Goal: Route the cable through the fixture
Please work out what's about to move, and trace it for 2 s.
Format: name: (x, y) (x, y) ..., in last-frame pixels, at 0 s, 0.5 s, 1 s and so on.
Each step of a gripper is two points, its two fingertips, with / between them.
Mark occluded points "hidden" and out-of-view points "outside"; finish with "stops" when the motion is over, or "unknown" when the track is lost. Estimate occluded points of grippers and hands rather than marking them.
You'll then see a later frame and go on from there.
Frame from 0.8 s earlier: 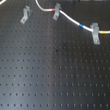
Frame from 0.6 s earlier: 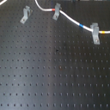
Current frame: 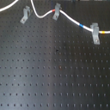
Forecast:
white cable: (48, 13) (49, 12) (50, 11) (52, 11) (54, 11)
robot gripper: outside outside (23, 3)/(24, 2) (21, 4)/(22, 3) (22, 5)/(23, 4)

